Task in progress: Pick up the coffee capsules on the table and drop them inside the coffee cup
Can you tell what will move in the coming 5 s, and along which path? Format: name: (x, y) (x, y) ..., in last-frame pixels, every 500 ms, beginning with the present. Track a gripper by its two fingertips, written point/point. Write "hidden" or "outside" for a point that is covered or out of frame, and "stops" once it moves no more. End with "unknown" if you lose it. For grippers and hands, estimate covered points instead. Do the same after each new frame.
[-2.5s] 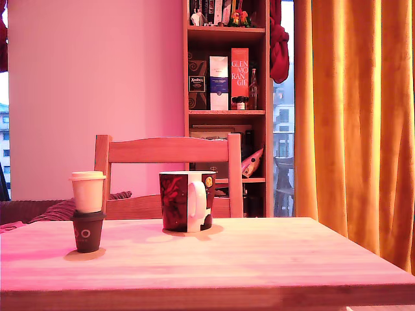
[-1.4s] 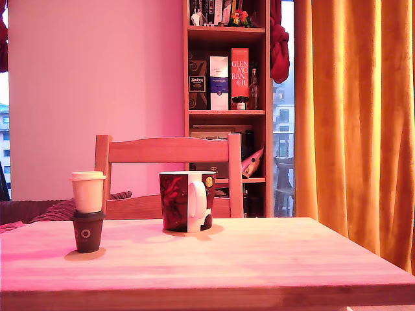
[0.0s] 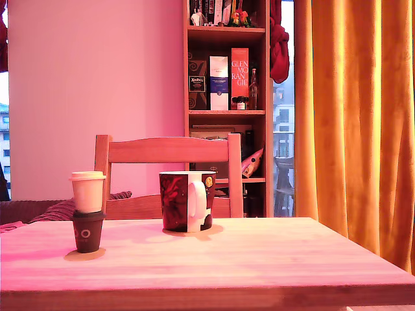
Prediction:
white coffee capsule: (86, 192) (86, 192) (86, 192) (86, 192) (86, 192) (86, 192) (86, 192) (86, 192) (86, 192) (86, 192) (88, 183)
gripper: outside outside/(4, 190) outside/(13, 174) (4, 172)/(38, 173) (25, 175)/(58, 177) (42, 185)/(75, 189) (74, 198)/(106, 202) (90, 190)/(122, 193) (90, 199)/(121, 203) (99, 200)/(111, 202) (101, 194)/(112, 195)

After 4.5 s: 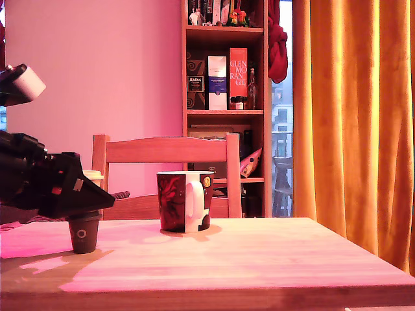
white coffee capsule: (86, 192) (88, 183) (89, 145) (99, 114) (133, 82) (165, 106) (176, 135) (179, 154) hidden hidden hidden
gripper: (99, 200)/(111, 202) (101, 194)/(112, 195) (103, 144)/(114, 143) (112, 128)/(123, 126) (146, 91)/(156, 87) (177, 121)/(187, 118) (186, 170)/(196, 167) (187, 171)/(197, 168) (184, 172)/(200, 168) (179, 175)/(206, 167) (179, 107)/(188, 103)

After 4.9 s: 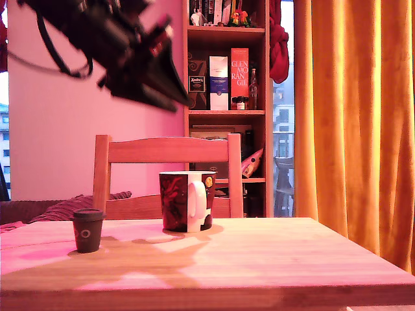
gripper: (178, 113)/(190, 107) (162, 104)/(162, 104) (118, 111)/(118, 111) (71, 152)/(71, 152) (39, 198)/(40, 198) (28, 212)/(39, 210) (10, 219)/(48, 217) (24, 197)/(63, 198) (47, 202)/(83, 207) (69, 226)/(103, 233) (91, 240)/(122, 249)

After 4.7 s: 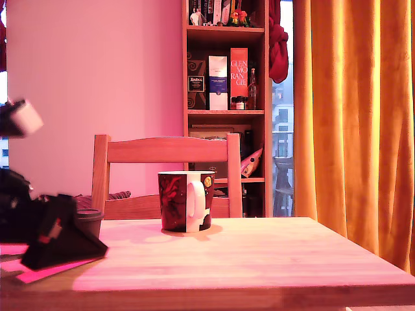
black coffee capsule: (86, 231) (88, 230) (90, 230) (94, 229) (80, 213) (71, 181) (74, 144) (103, 119) (149, 111) (176, 132) (178, 145)
gripper: (71, 242)/(104, 252) (94, 239)/(125, 248) (99, 243)/(121, 250) (105, 244)/(115, 248) (97, 244)/(107, 244) (86, 177)/(97, 174) (91, 154)/(102, 149) (114, 127)/(125, 122) (162, 117)/(172, 113) (189, 160)/(199, 157) (188, 161)/(198, 158)

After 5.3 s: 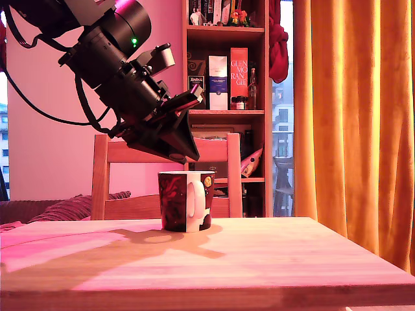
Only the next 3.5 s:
gripper: (188, 162)/(198, 159) (180, 169)/(203, 162) (175, 176)/(206, 166) (176, 115)/(186, 111) (137, 75)/(137, 75) (86, 85)/(86, 85) (13, 95)/(13, 95) outside

